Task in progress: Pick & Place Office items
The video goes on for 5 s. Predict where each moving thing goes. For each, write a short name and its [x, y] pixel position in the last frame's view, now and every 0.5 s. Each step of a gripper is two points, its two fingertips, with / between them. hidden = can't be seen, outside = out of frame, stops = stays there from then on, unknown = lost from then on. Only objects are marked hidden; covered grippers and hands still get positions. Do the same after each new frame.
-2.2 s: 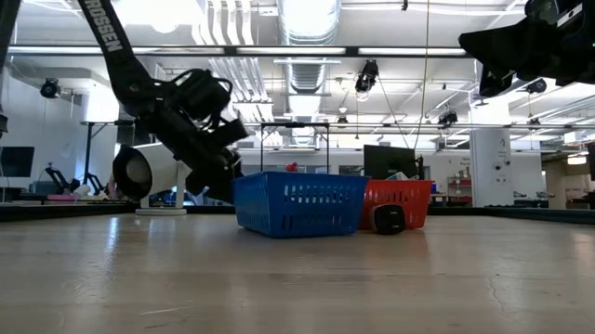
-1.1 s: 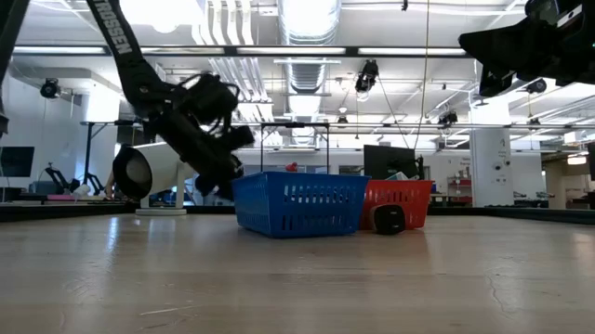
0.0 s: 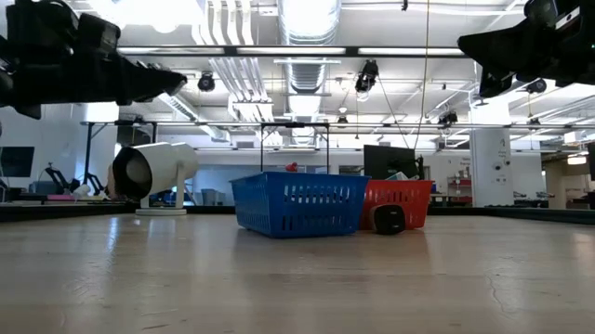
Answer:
small black and white item: [177, 85] [177, 86] [180, 69] [233, 24] [358, 92] hidden hidden hidden hidden hidden hidden
robot's left gripper: [185, 79]/[181, 78] [185, 82]/[180, 81] [186, 74]/[182, 71] [226, 16]/[221, 7] [368, 84]/[370, 80] [411, 158]/[416, 157] [399, 163]/[410, 159] [342, 48]/[343, 35] [216, 58]/[215, 58] [181, 77]/[181, 77] [172, 75]/[172, 75]
robot's right gripper: [458, 43]/[458, 43] [457, 44]/[457, 44] [455, 46]/[455, 46] [455, 44]/[455, 44] [454, 49]/[454, 49] [454, 49]/[454, 49] [454, 49]/[454, 49] [454, 49]/[454, 49] [454, 44]/[454, 44] [450, 57]/[450, 57] [456, 77]/[456, 77]

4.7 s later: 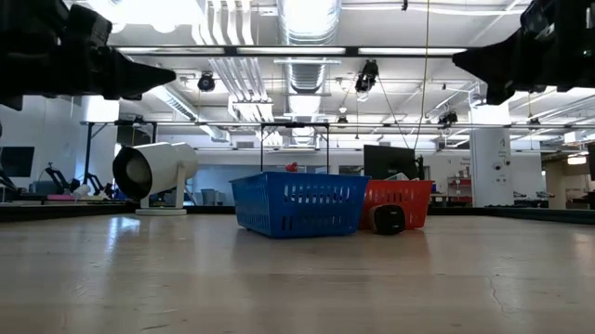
light blue tape dispenser: hidden hidden hidden hidden hidden hidden hidden hidden [275, 96] [208, 66] [198, 66]
robot's left gripper: [175, 76]/[175, 76] [172, 75]/[172, 75] [177, 75]/[177, 75] [229, 95]/[229, 95] [282, 166]/[282, 165] [282, 206]/[275, 209] [283, 210]/[278, 213] [282, 197]/[278, 199] [276, 102]/[274, 99] [209, 67]/[207, 60] [197, 67]/[194, 61]
robot's right gripper: [452, 60]/[452, 60] [456, 83]/[456, 83] [456, 82]/[456, 82] [455, 81]/[455, 81] [454, 87]/[454, 87] [453, 98]/[453, 98] [452, 103]/[452, 103] [452, 103]/[452, 103] [451, 99]/[451, 99] [450, 75]/[450, 75] [450, 58]/[450, 58]

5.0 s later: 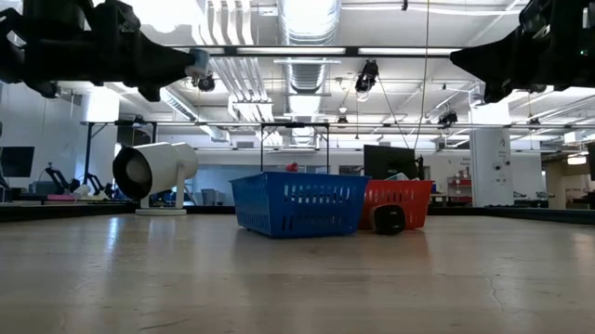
light blue tape dispenser: [198, 66] [197, 73] [199, 71] [206, 62] [254, 73] [291, 104] [323, 138] [354, 172] [361, 179] stops
robot's left gripper: [197, 67]/[194, 61] [196, 73]/[194, 67] [196, 75]/[194, 69] [202, 59]/[197, 52] [243, 73]/[240, 64] [348, 125]/[351, 120] [380, 163]/[384, 161] [360, 148]/[367, 138] [255, 32]/[248, 19] [178, 51]/[177, 50] [180, 60]/[180, 59]

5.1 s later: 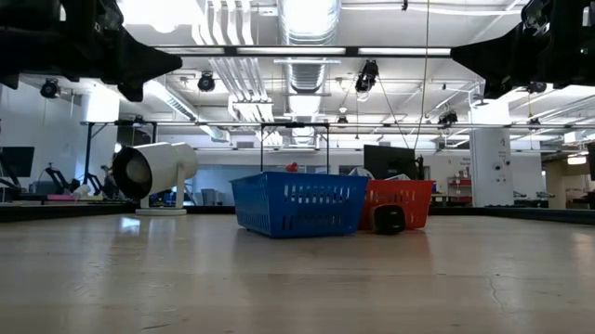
grey and black stamp: [388, 219] [388, 219] [388, 219] [388, 219] [388, 219] [388, 219] [388, 219] [388, 219] [388, 219] [388, 219] [406, 220]
robot's left gripper: [181, 62]/[180, 62] [182, 73]/[182, 73] [180, 89]/[180, 89] [178, 96]/[178, 96] [177, 88]/[177, 87] [178, 82]/[178, 82] [178, 85]/[178, 84] stops
robot's right gripper: [451, 54]/[451, 54] [451, 54]/[451, 54] [450, 54]/[450, 54] [413, 70]/[413, 70] [404, 69]/[404, 69] [449, 116]/[449, 116] [441, 184]/[433, 182] [416, 186]/[394, 177] [423, 203]/[395, 188] [399, 209]/[372, 192] [404, 228]/[377, 215]

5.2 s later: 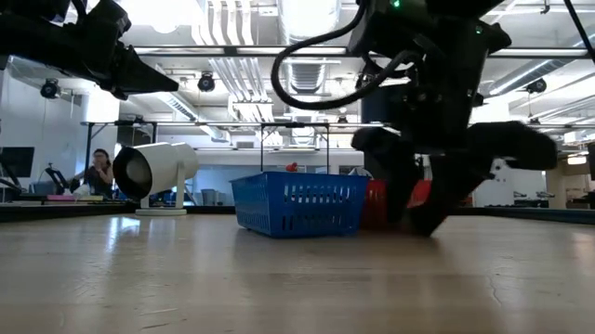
grey and black stamp: [418, 220] [430, 219] [430, 219] [430, 219] [430, 219] [430, 219] [430, 219] [430, 219] [428, 218] [426, 218] hidden
robot's left gripper: [177, 87]/[177, 87] [177, 90]/[177, 89] [176, 92]/[176, 92] [174, 99]/[174, 99] [173, 101]/[173, 101] [171, 105]/[171, 105] [171, 106]/[171, 106] [170, 107]/[170, 106] [170, 107]/[170, 106] [171, 105]/[171, 105] [173, 101]/[173, 101]
robot's right gripper: [422, 232]/[394, 222] [505, 219]/[473, 217] [438, 145]/[426, 151] [472, 182]/[461, 180] [437, 47]/[433, 68] [450, 105]/[447, 130] [523, 169]/[523, 183] [433, 188]/[438, 195] [432, 222]/[434, 222] [441, 235]/[434, 232] [453, 230]/[444, 228]

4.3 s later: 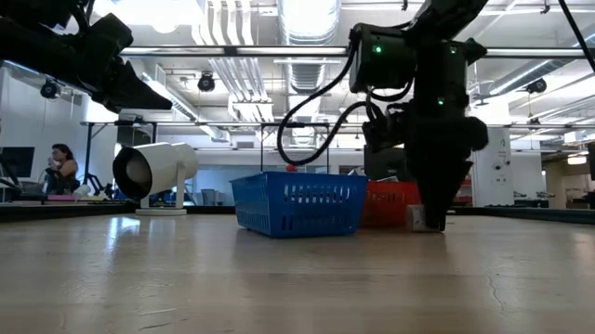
grey and black stamp: [426, 218] hidden hidden hidden hidden [472, 39] [458, 42] [433, 47] [409, 52] [371, 100] [358, 178]
robot's right gripper: [433, 225]/[430, 223] [451, 244]/[443, 241] [417, 81]/[401, 91] outside [465, 8]/[452, 18] [463, 32]/[452, 41] [466, 38]/[454, 46] [463, 44]/[452, 53] [417, 38]/[415, 44] [371, 107]/[374, 108] [361, 168]/[363, 167]

